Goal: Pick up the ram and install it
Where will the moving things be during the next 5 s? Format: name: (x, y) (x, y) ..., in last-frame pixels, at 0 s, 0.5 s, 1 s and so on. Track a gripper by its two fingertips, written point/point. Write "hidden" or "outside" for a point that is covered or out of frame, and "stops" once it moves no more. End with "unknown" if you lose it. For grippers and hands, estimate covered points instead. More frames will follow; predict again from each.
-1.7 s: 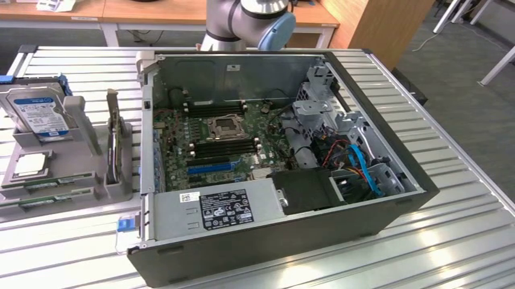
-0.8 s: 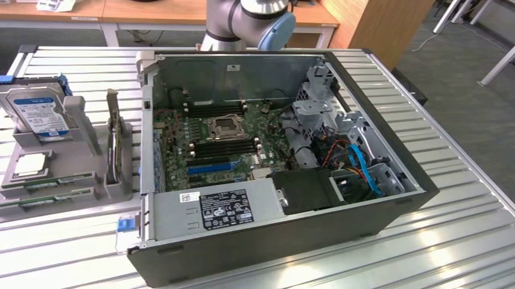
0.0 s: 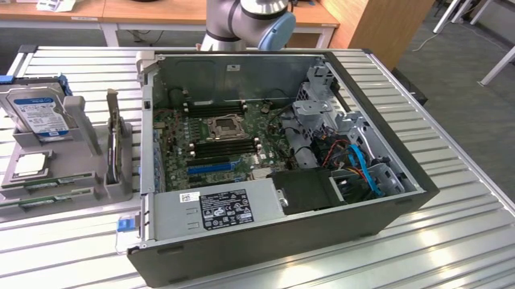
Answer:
black robot gripper: outside outside outside outside outside outside outside (0, 163)/(5, 155) (3, 166)/(8, 158) (5, 169)/(11, 161) (8, 172)/(14, 164)

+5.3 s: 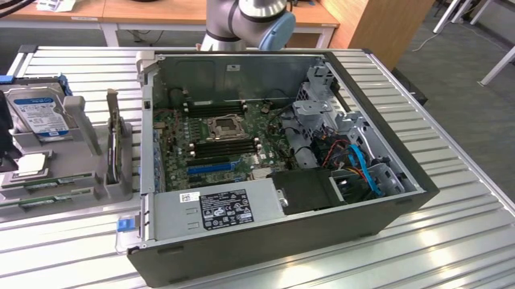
black robot gripper: (10, 174)/(16, 166) (14, 174)/(21, 166) (19, 174)/(25, 167) (24, 174)/(29, 167) (29, 174)/(34, 167) (37, 174)/(42, 166) (44, 173)/(49, 165) (46, 173)/(51, 165) (46, 174)/(51, 167) (45, 177)/(50, 169) (45, 179)/(50, 172)

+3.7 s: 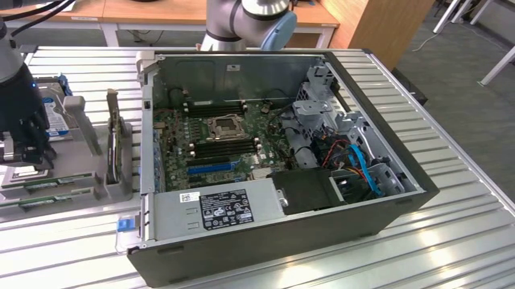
black robot gripper: (47, 173)/(52, 165) (46, 175)/(51, 168) (45, 178)/(50, 170) (44, 180)/(49, 173) (44, 181)/(49, 174) (44, 182)/(49, 175) (45, 185)/(50, 177) (46, 188)/(51, 180) (47, 191)/(52, 183) (47, 193)/(52, 185) (48, 196)/(53, 187)

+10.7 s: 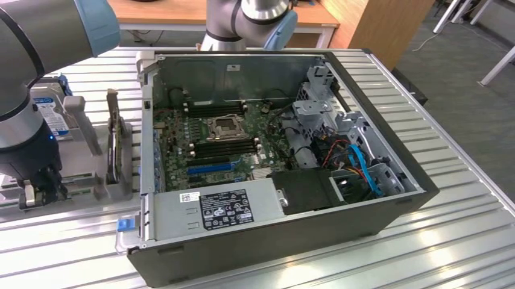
green RAM stick: (45, 198) (45, 198) (45, 198) (45, 198) (44, 198) (44, 198) (43, 198) (41, 197) (37, 195) (32, 191) (27, 187)
black robot gripper: (52, 200)/(53, 196) (52, 200)/(53, 196) (52, 200)/(53, 196) (52, 200)/(53, 196) (51, 200)/(53, 196) (50, 200)/(52, 196) (49, 200)/(51, 196) (47, 198)/(49, 194) (44, 195)/(46, 191) (40, 191)/(41, 187) (35, 187)/(36, 183)

